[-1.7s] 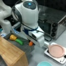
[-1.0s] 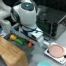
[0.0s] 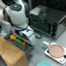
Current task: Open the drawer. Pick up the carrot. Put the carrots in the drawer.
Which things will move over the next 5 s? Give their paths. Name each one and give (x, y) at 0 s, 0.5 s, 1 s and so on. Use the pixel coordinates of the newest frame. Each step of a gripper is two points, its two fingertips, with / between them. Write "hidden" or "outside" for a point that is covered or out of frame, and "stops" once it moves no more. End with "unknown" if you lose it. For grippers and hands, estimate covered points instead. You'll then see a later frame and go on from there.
orange toy carrot: (24, 42) (24, 43) (24, 43) (23, 43) (25, 47) (25, 47) (24, 47) stops
gripper: (27, 44)/(24, 42) (26, 44)/(23, 43) (26, 45)/(23, 43) (26, 44)/(23, 43) (25, 43)/(22, 41) (27, 44)/(20, 40) (28, 44)/(20, 40) (27, 44)/(21, 39) (26, 39)/(22, 34) (25, 36)/(24, 30) (27, 36)/(28, 30)

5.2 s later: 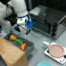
orange toy carrot: (24, 47) (24, 47) (24, 47) (24, 47) (24, 47) (24, 47) (24, 47) (24, 47) (24, 47) (24, 47) (22, 48)
gray fabric drawer: (19, 45) (19, 45) (19, 45) (19, 45) (19, 45) (19, 45) (19, 45) (19, 45) (19, 45) (19, 45) (17, 46)
gripper: (27, 34)/(30, 29) (27, 32)/(30, 27) (27, 32)/(31, 27) (27, 32)/(33, 27) (28, 34)/(33, 29) (27, 34)/(33, 29) (27, 35)/(33, 29) (27, 37)/(33, 32) (27, 38)/(32, 33) (26, 38)/(32, 33) (23, 40)/(29, 35)

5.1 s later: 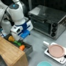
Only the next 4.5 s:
orange toy carrot: (22, 48) (21, 48) (20, 50) (20, 50) (19, 50) stops
gray fabric drawer: (17, 46) (16, 46) (15, 48) (14, 48) (14, 49) stops
gripper: (23, 40)/(29, 35) (22, 41)/(28, 35) (21, 41)/(27, 36) (20, 42)/(27, 36) (20, 42)/(26, 36) (19, 42)/(26, 37) (21, 41)/(27, 36) (25, 39)/(30, 33) (26, 37)/(32, 31) (29, 34)/(35, 28)

